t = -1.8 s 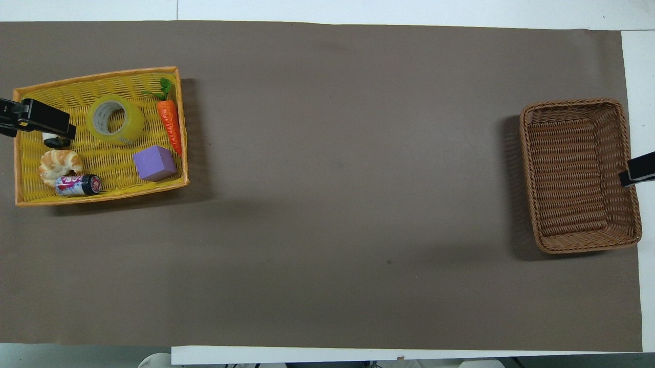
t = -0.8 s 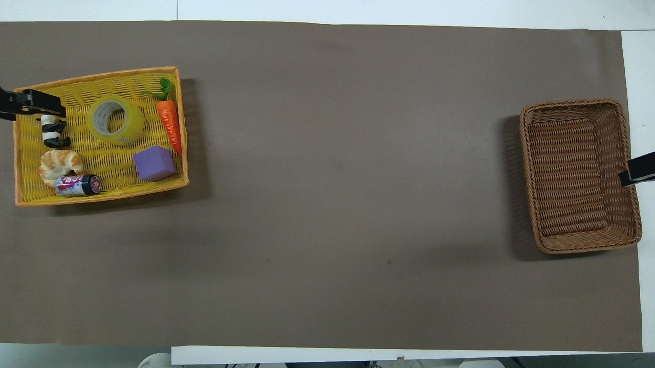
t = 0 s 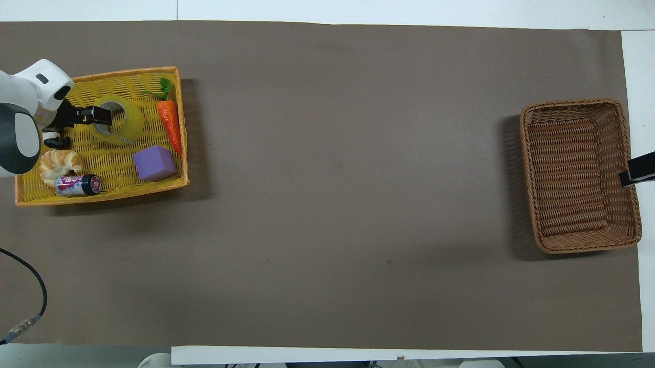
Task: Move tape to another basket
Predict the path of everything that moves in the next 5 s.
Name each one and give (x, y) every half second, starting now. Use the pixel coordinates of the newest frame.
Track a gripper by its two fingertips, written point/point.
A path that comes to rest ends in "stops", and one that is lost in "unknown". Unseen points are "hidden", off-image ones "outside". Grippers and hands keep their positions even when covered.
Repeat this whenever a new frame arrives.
yellow tape roll: (116, 121) (116, 121) (114, 122) (168, 100) (279, 116) (354, 144) (354, 144) (344, 140) (335, 136) stops
robot's left gripper: (106, 120)/(71, 122) (115, 123)/(83, 125) (101, 124)/(91, 124) (116, 95)/(107, 96) (286, 132)/(276, 134) (343, 153)/(333, 155) (338, 149)/(328, 151) (328, 147)/(318, 149) (320, 142)/(310, 144) stops
robot's right gripper: outside/(625, 179) outside/(625, 179) outside/(625, 179) outside/(625, 179) outside/(625, 179) outside/(625, 179) (626, 171)/(581, 168) (481, 152)/(464, 138) (397, 146)/(388, 129) (364, 141)/(355, 122) (349, 139)/(342, 128)

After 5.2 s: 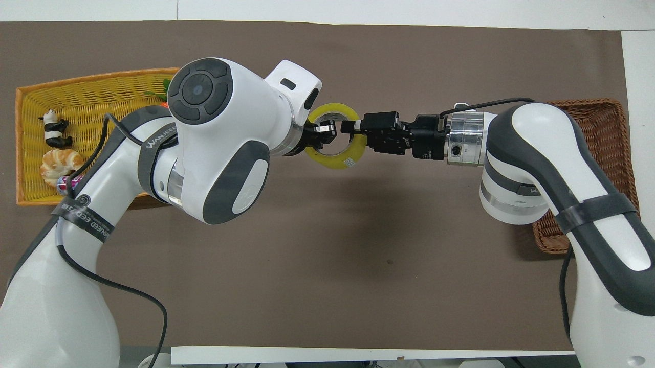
yellow tape roll: (335, 136) (395, 144) (498, 157) (568, 184) (585, 194) (576, 192) (574, 191) (577, 188) stops
robot's left gripper: (318, 142)/(308, 145) (313, 130)/(279, 140) (113, 92)/(68, 111) (24, 104)/outside outside outside outside outside (6, 129)/outside (12, 133)/outside (11, 137)/outside
robot's right gripper: (348, 138)/(341, 128) (361, 135)/(353, 125) (515, 149)/(512, 144) (599, 192)/(600, 191) (595, 193)/(595, 193) (586, 190)/(584, 189) (587, 188)/(581, 190) (603, 171)/(587, 178) outside/(644, 167) outside outside/(649, 167)

